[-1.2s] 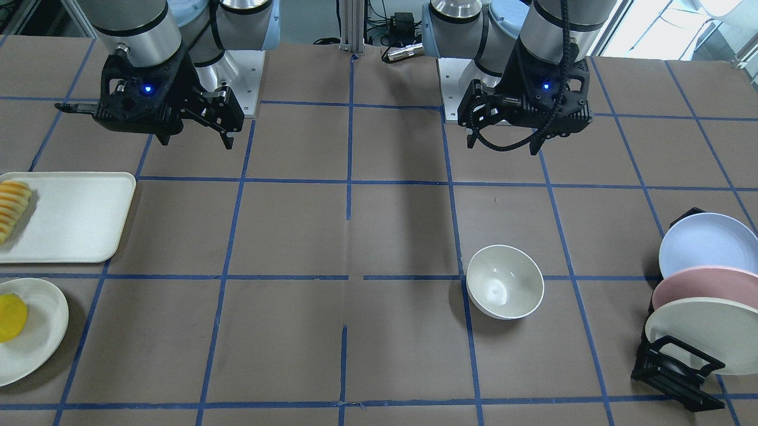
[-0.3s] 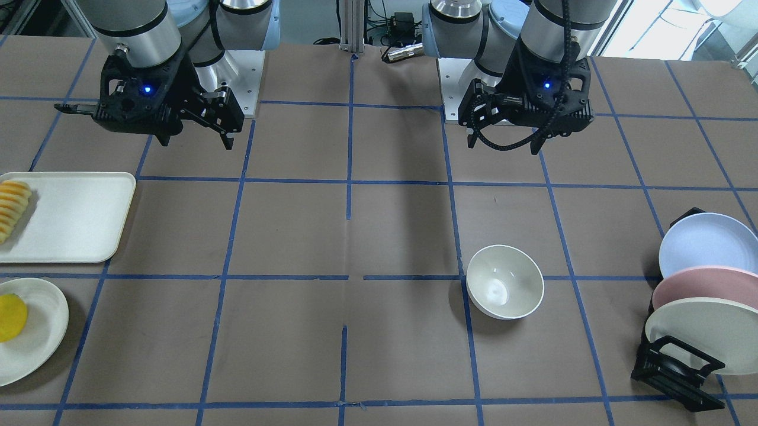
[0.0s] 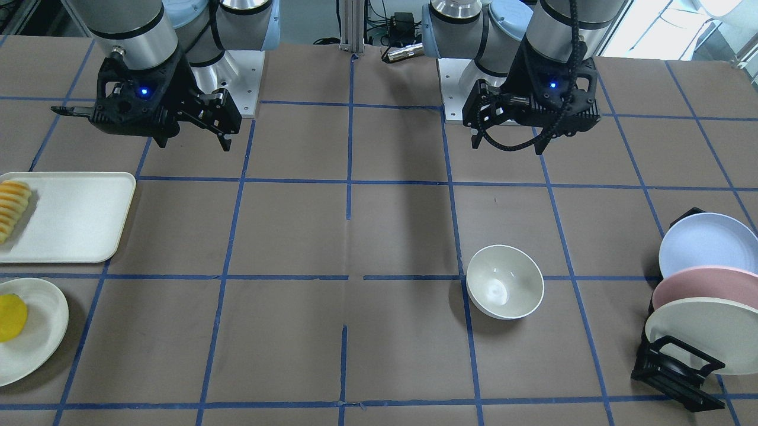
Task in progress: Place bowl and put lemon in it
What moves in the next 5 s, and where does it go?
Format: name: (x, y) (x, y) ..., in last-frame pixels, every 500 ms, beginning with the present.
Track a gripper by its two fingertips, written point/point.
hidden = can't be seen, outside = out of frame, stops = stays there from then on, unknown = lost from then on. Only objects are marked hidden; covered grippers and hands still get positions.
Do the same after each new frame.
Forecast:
white bowl: (505, 282) (505, 282) (505, 282) (505, 282) (505, 282) (505, 282) (504, 278) (503, 275) (465, 266) (425, 262) (392, 265)
robot's left gripper: (534, 152)/(477, 146) (571, 162)/(516, 160) (627, 191)/(577, 191) (600, 256)/(555, 256) (570, 283)/(530, 283) (547, 287)/(527, 286) (534, 286)/(534, 286) (536, 280)/(536, 280) (527, 268)/(527, 268) (429, 264)/(429, 264) (387, 263)/(387, 263)
robot's right gripper: (228, 147)/(170, 143) (226, 148)/(168, 144) (201, 156)/(143, 151) (138, 184)/(81, 176) (82, 230)/(25, 227) (27, 269)/outside (11, 293)/outside (22, 306)/outside (25, 312)/outside (24, 319)/outside (3, 319)/outside

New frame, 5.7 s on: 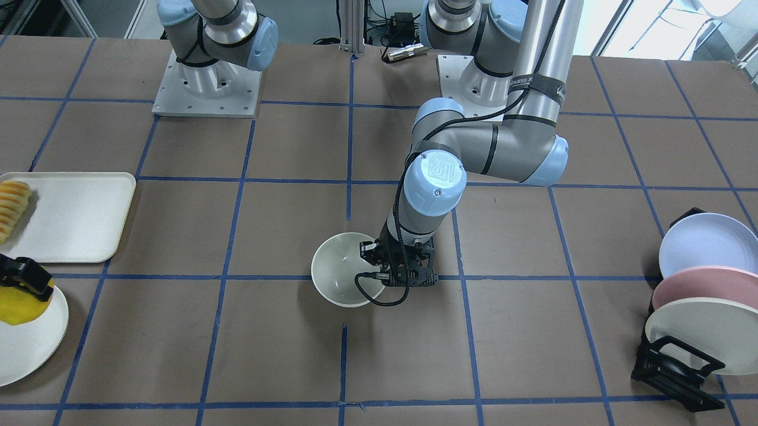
yellow lemon: (20, 302) (132, 282) (240, 263) (284, 263) (328, 264) (347, 266) (350, 269) stops
robot's left gripper: (385, 268)/(385, 268) (403, 254)/(376, 254) (436, 177)/(382, 175) (471, 152)/(416, 150) (546, 153)/(490, 152) stops
robot's right gripper: (48, 294)/(10, 288) (163, 276)/(125, 270) (262, 255)/(225, 252) (324, 243)/(289, 239) (354, 250)/(321, 247) (365, 262)/(333, 258) (368, 266)/(336, 262) (367, 270)/(337, 266) (368, 271)/(333, 266) (363, 266)/(319, 260) (312, 243)/(261, 236)

